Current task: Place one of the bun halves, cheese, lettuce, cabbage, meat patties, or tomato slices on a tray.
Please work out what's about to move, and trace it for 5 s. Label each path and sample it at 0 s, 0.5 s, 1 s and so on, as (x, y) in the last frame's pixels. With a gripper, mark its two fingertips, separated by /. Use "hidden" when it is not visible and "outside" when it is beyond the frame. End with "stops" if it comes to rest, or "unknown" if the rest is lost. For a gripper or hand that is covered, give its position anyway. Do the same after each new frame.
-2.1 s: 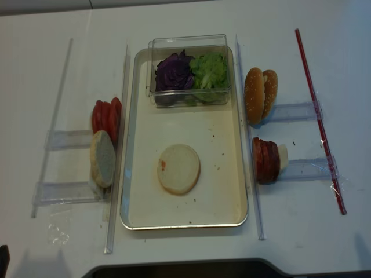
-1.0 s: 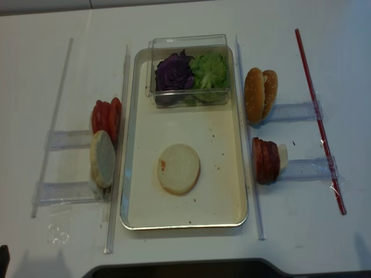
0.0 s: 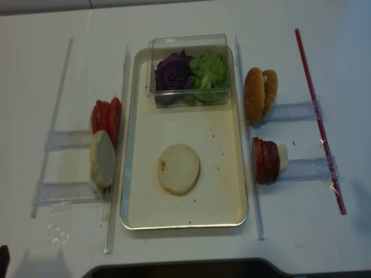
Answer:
right gripper: outside outside outside outside outside outside (191, 53)/(221, 45) (193, 53)/(217, 46) (195, 61)/(218, 54) (197, 70)/(219, 63) (199, 83)/(220, 76)

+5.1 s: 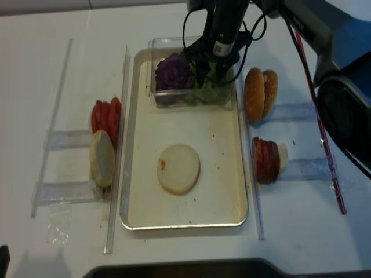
green lettuce leaf: (210, 74) (211, 76) (211, 76) (209, 75) (207, 73) (207, 69) (206, 61) (205, 52) (206, 48) (203, 71) (201, 93)
right gripper: (200, 86)/(220, 79) (202, 88)/(217, 82) (205, 87)/(213, 83) (205, 85)/(209, 83) (203, 82)/(207, 80) (203, 77)/(207, 75) (203, 65)/(207, 64) (204, 53)/(208, 51) (205, 48)/(209, 46) (201, 71)/(205, 69) (197, 93)/(201, 92)

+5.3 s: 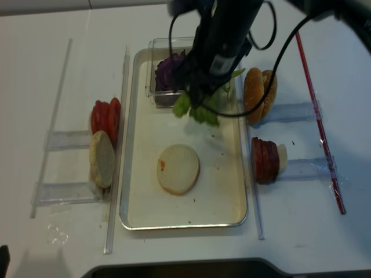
green lettuce leaf: (199, 108) (189, 128) (184, 142) (183, 149) (181, 161) (175, 166) stops
right gripper: (194, 108)/(198, 106) (185, 126)/(190, 124) (182, 140)/(186, 139) (179, 147)/(184, 145) (171, 159)/(187, 151) (167, 165)/(188, 155) (180, 109)/(202, 100) (232, 74)/(257, 67) (308, 63)/(336, 58) outside outside

